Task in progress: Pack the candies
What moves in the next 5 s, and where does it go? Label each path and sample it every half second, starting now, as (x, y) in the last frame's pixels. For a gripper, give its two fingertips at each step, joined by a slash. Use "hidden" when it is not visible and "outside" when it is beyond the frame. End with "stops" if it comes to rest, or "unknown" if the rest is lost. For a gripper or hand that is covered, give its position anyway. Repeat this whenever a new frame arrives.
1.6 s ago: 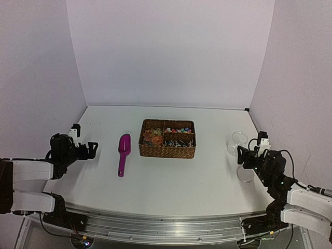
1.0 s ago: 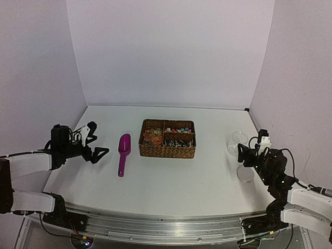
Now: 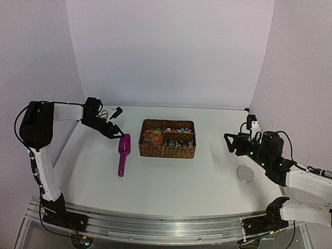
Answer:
magenta plastic scoop: (124, 151) (121, 150) (117, 147) (116, 139) (122, 136) (127, 136) (137, 141) (140, 141) stops
robot's left gripper: (118, 132)/(124, 136) (118, 144)/(125, 145) (115, 145)/(116, 145) (111, 137)/(112, 137) (118, 135)/(119, 135) (119, 134)/(120, 134) (115, 135)/(127, 130) (122, 130)/(128, 132) (126, 131)/(126, 132) (126, 134)/(127, 134) (126, 135)/(126, 135)
robot's right gripper: (226, 135)/(238, 134) (225, 131)/(237, 131) (220, 127)/(231, 129) (139, 119)/(157, 120) (117, 147)/(133, 146) (126, 146)/(129, 145) (143, 151)/(146, 150) (149, 147)/(151, 144) (154, 152)/(156, 149) (148, 150)/(154, 139) (155, 151)/(159, 141)

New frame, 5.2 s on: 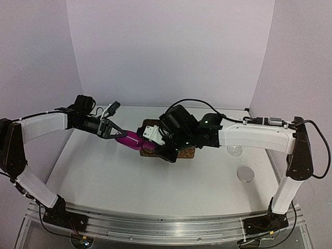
magenta plastic scoop: (140, 143) (157, 127) (172, 110) (192, 97) (209, 97) (189, 106) (167, 116) (165, 126) (166, 132) (166, 139) (163, 147)
woven candy basket: (168, 139) (168, 139) (168, 139) (168, 139) (168, 139) (167, 141) (168, 143) (169, 145) (172, 147) (173, 151) (172, 154)
portion of gummy candies: hidden (152, 139) (152, 139) (152, 139) (152, 139) (152, 140) (153, 141) (154, 143) (155, 144) (154, 148) (151, 152)
portion of star candies: hidden hidden hidden (176, 131) (176, 131) (176, 132) (179, 134) (181, 136) (184, 139) (188, 144) (188, 147)
robot's left gripper: (126, 135)/(126, 134) (125, 130)/(127, 131) (128, 122)/(138, 123) (131, 133)/(143, 132) (137, 137)/(144, 136) (142, 139)/(142, 139) (143, 141)/(143, 141) (144, 142)/(144, 142) (146, 142)/(146, 142) (146, 144)/(146, 144) (144, 147)/(144, 147)
robot's right gripper: (156, 151)/(157, 146) (168, 142)/(170, 138) (196, 120)/(199, 117) (202, 102)/(204, 98) (228, 112)/(230, 109) (202, 108)/(203, 104) (180, 120)/(179, 116) (179, 121)/(177, 117) (180, 123)/(178, 119) (179, 135)/(177, 131) (173, 150)/(171, 146)

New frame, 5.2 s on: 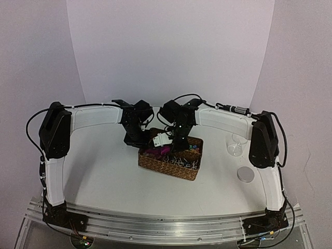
magenta plastic scoop: (162, 150) (163, 150) (161, 149) (160, 150) (156, 150) (153, 151) (153, 150) (153, 145) (153, 142) (170, 125) (196, 105)
woven candy basket: (171, 155) (172, 153) (170, 152) (170, 152) (167, 151) (165, 150) (164, 150) (164, 150) (163, 147) (162, 146) (161, 144)
portion of gummy candies: (149, 153) (150, 150) (150, 150) (149, 152) (145, 152) (142, 151) (145, 148) (146, 140) (146, 136) (165, 118) (192, 98)
portion of star candies: (188, 147) (189, 146) (188, 145) (187, 146) (183, 143) (181, 142) (180, 142) (179, 142) hidden (174, 138) (171, 136)
robot's left gripper: (143, 148)/(144, 148) (144, 144)/(145, 144) (143, 144)/(144, 144) (142, 146)/(142, 146) (138, 146)/(139, 146) (137, 146)/(138, 146) (137, 147)/(137, 147) (137, 146)/(137, 146) (136, 145)/(136, 145) stops
robot's right gripper: (173, 153)/(171, 149) (175, 155)/(175, 151) (174, 153)/(174, 149) (173, 153)/(174, 149) (169, 153)/(170, 150) (166, 157)/(168, 153) (161, 162)/(164, 159) (158, 159)/(162, 158) (156, 155)/(160, 154) (163, 139)/(167, 139) (200, 117)/(204, 116)

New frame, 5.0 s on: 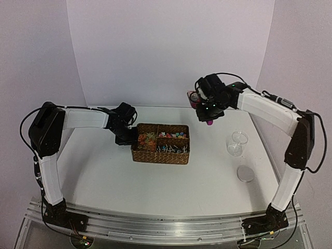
magenta plastic scoop: (198, 104) (239, 106) (256, 122) (255, 133) (256, 136) (255, 137) (253, 137) (253, 134) (250, 135) (246, 130) (242, 122)
clear plastic jar: (237, 144) (237, 144) (237, 144) (237, 144) (237, 144) (237, 144) (239, 144) (239, 143) (238, 143) (234, 144) (227, 147)
portion of gummy candies: (193, 96) (233, 99) (249, 116) (247, 128) (247, 133) (246, 135) (243, 136) (240, 140) (237, 146) (232, 150) (225, 152)
robot's right gripper: (200, 117)/(204, 116) (245, 118)/(249, 117) (263, 135)/(266, 133) (264, 144)/(267, 141) (266, 147)/(268, 144) (267, 144)/(269, 141) (266, 141)/(267, 138) (266, 138)/(267, 134) (263, 137)/(263, 133) (257, 139)/(257, 135) (256, 130)/(256, 126)

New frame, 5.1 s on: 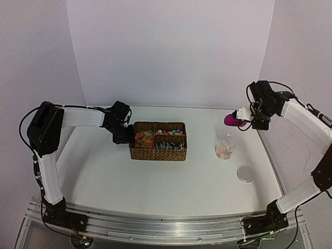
magenta plastic scoop: (242, 120) (201, 113) (181, 130) (178, 130) (175, 131) (171, 131) (172, 129) (174, 128) (176, 125) (178, 117) (215, 110)
portion of star candies: (167, 133) (167, 133) (166, 133) (164, 132) (162, 131) (159, 130) (161, 129) (164, 128) (167, 124) (169, 116) (206, 107)
robot's right gripper: (256, 123)/(256, 119) (214, 115)/(214, 110) (193, 120)/(192, 116) (194, 122)/(193, 119) (188, 128)/(187, 124) (181, 133)/(180, 130) (183, 133)/(184, 130) (186, 135)/(187, 132) (188, 133)/(189, 130) (194, 125)/(195, 121) (231, 121)/(232, 118)

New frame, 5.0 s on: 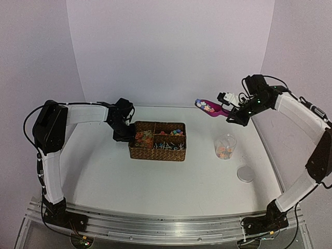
magenta plastic scoop: (213, 109) (242, 124) (246, 134) (245, 139) (244, 138) (245, 137) (246, 135) (223, 118) (192, 133) (181, 140) (175, 144)
portion of star candies: (204, 106) (235, 120) (239, 131) (238, 138) (235, 140) (228, 147) (224, 150) stops
robot's right gripper: (228, 120)/(229, 117) (258, 135)/(260, 132) (261, 146)/(263, 143) (261, 145)/(262, 142) (259, 141)/(260, 137) (260, 140)/(260, 136) (260, 137)/(260, 133) (248, 114)/(248, 109) (202, 132)/(200, 128) (193, 139)/(191, 135) (182, 147)/(181, 143)

